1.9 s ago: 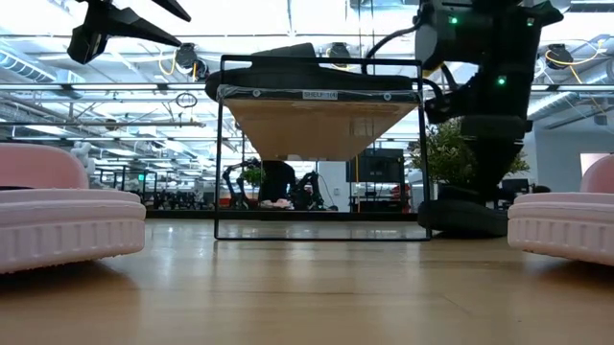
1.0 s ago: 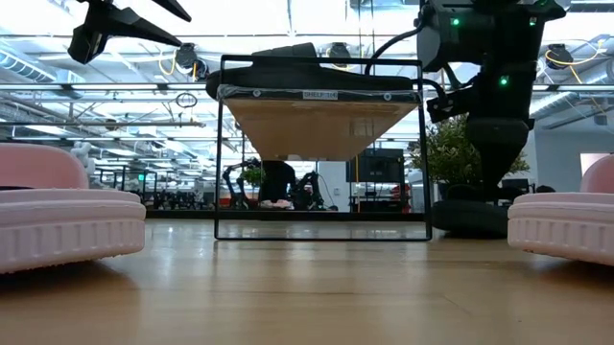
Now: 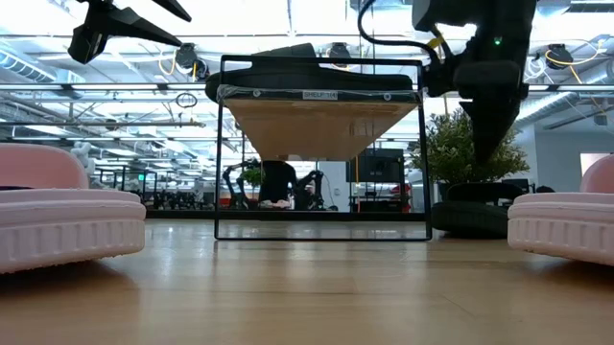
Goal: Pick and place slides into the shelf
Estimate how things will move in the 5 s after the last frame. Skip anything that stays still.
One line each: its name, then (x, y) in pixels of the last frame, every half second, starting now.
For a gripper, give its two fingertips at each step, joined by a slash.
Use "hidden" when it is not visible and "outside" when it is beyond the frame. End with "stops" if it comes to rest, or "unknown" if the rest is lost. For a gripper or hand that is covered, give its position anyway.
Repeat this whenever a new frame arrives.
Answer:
black slide sandal: (489, 212) (489, 212) (489, 212) (500, 212) stops
robot's left gripper: (181, 41)/(190, 20) (181, 41)/(190, 21) (181, 41)/(190, 21) (181, 40)/(190, 20) (181, 40)/(190, 20) (181, 40)/(190, 20) (181, 40)/(190, 20) (175, 51)/(183, 34) (172, 56)/(180, 41) stops
robot's right gripper: (482, 155)/(482, 155) (507, 155)/(511, 156) (507, 172)/(511, 170) (512, 187)/(517, 183) (511, 186)/(511, 186) (504, 167)/(505, 167) (522, 110)/(522, 110) (542, 138)/(543, 138) (537, 149)/(542, 149) (514, 146)/(523, 148) (539, 174)/(542, 171)

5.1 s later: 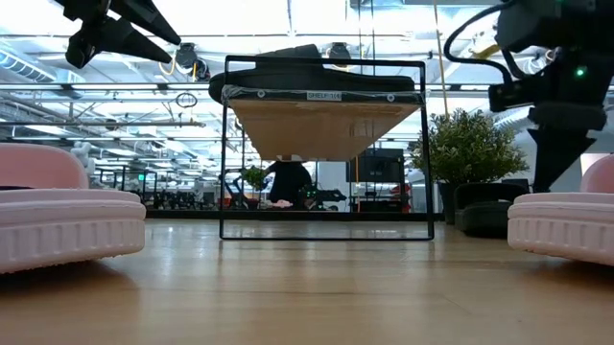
black slide sandal: (502, 211) (502, 211) (503, 210) (512, 197) (526, 152) (537, 56) hidden hidden (384, 1) (336, 13) (312, 40)
robot's left gripper: (171, 58)/(180, 42) (172, 58)/(180, 42) (172, 58)/(180, 43) (172, 58)/(180, 43) (172, 57)/(181, 42) (172, 57)/(181, 42) (183, 39)/(191, 20) outside outside outside outside
robot's right gripper: (540, 178)/(542, 173) (515, 186)/(520, 178) (503, 196)/(509, 187) (505, 195)/(506, 194) (518, 170)/(518, 170) (523, 59)/(523, 59) outside outside outside outside (287, 28)/(287, 28)

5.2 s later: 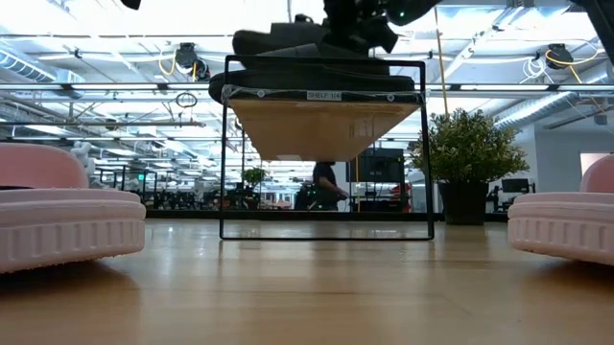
black slide sandal: (311, 54) (308, 65) (305, 77) (302, 85) (301, 87) (302, 87) (302, 85) (300, 83) stops
black slide sandal: (312, 78) (309, 76) (307, 74) (305, 74) (304, 76) (304, 78) (304, 77) (302, 76) (296, 76) stops
wooden shelf with black metal frame: (326, 148) (324, 146) (321, 145) (319, 145) (317, 147) (317, 148) (318, 148) (315, 147) (307, 147) stops
robot's right gripper: (283, 45)/(283, 45) (273, 87)/(273, 87) (279, 101)/(279, 101) (272, 100)/(272, 100) (276, 108)/(276, 108) (278, 106)/(278, 106) (280, 100)/(280, 100) (272, 102)/(272, 102) (271, 92)/(271, 92) stops

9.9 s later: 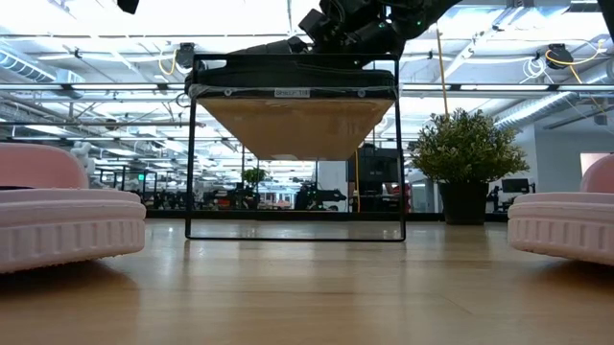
robot's right gripper: (272, 96)/(269, 91) (273, 97)/(269, 92) (273, 97)/(269, 93) (276, 103)/(269, 93) (280, 102)/(272, 92) (289, 102)/(281, 93) (294, 92)/(286, 82) (325, 70)/(317, 60) (385, 20)/(376, 15) outside outside

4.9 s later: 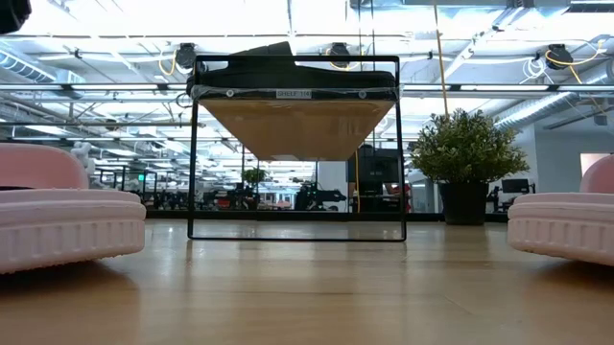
pink slide sandal: (63, 211) (63, 211) (63, 211) (63, 211) (63, 211) (67, 213) (71, 216) (77, 221) (86, 227) (25, 8) hidden

